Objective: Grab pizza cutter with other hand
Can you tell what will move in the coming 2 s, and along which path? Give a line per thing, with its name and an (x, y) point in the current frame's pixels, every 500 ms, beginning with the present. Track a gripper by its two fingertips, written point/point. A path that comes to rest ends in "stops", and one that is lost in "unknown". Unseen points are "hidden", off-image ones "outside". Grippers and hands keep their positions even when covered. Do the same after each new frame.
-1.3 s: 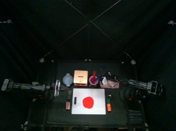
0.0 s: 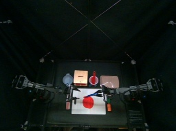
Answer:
blue and red pizza cutter: (91, 95) (86, 96) stops
robot's left gripper: (80, 92)/(78, 99) (85, 93)/(84, 100) (86, 94)/(85, 100) (85, 96)/(84, 101) (84, 96)/(84, 100)
robot's right gripper: (95, 96)/(95, 94) (90, 97)/(90, 95) stops

